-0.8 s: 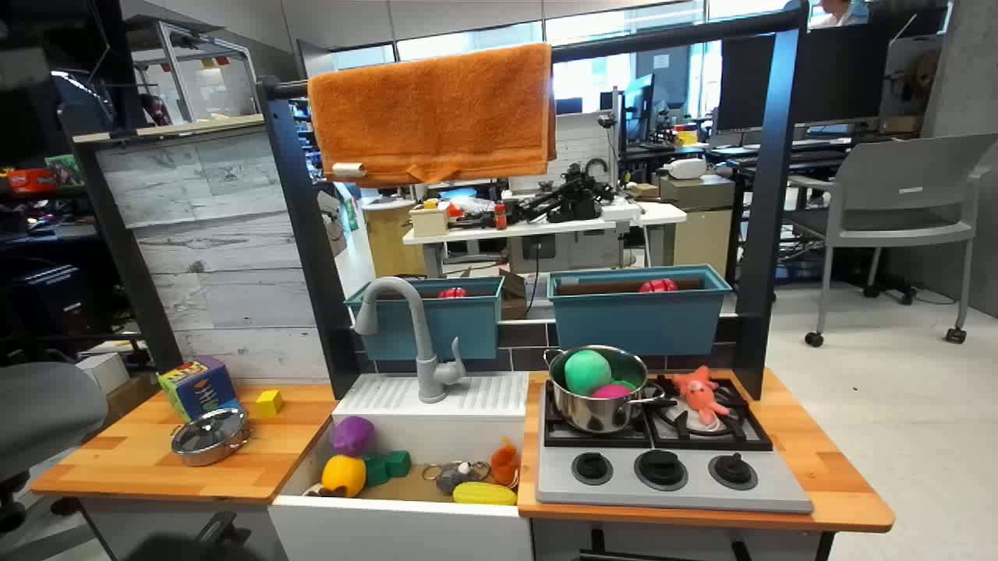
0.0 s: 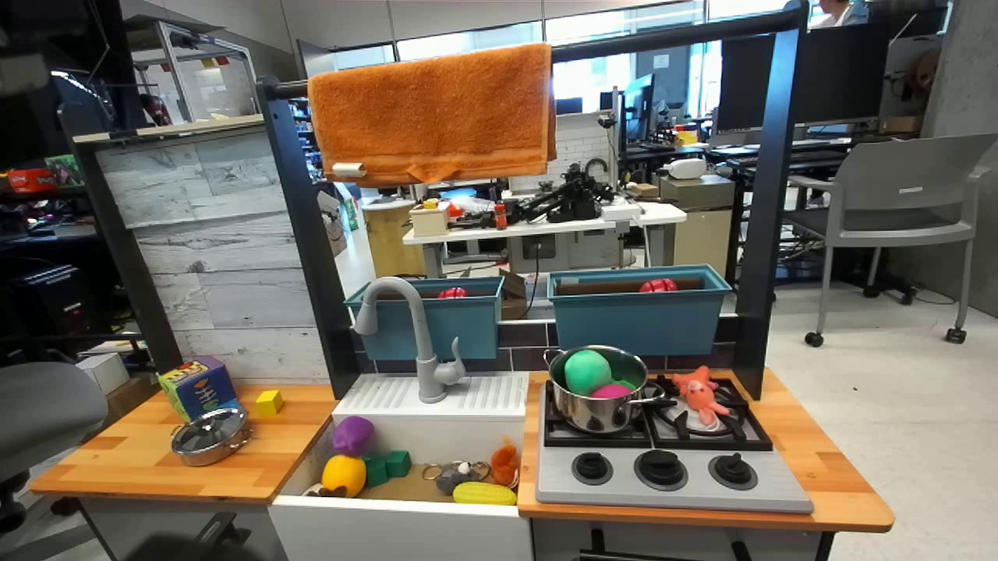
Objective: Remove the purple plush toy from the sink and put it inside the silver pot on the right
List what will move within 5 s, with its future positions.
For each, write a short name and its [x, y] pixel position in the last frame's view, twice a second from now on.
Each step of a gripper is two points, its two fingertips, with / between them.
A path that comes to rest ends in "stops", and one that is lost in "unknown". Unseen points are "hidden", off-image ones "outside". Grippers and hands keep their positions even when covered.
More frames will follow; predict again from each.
gripper: [22, 166]/outside [74, 185]/outside [110, 180]/outside [173, 158]/[33, 134] [270, 149]/[187, 135] [354, 229]/[292, 218] [375, 310]/[315, 297] [362, 374]/[306, 360] [362, 405]/[312, 390] [376, 424]/[330, 408] [375, 435]/[331, 421]

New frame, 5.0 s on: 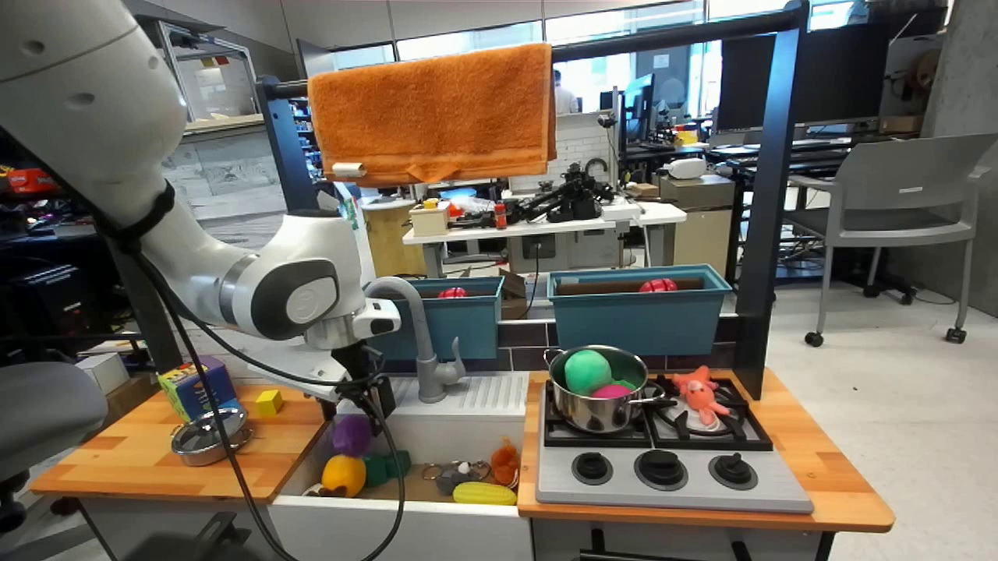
purple plush toy: [352, 436] [352, 436] [349, 436] [405, 418] [461, 400] [514, 381] [538, 347] [588, 343] [574, 343] [566, 347] [583, 366]
gripper: [375, 435]/[331, 421] [374, 441]/[345, 431] [365, 440]/[354, 436] [391, 436]/[380, 432] [449, 406]/[438, 401] [530, 391]/[519, 383] [554, 352]/[543, 344] [606, 352]/[596, 344] [587, 348]/[579, 340] [581, 351]/[574, 343] [612, 354]/[603, 343]

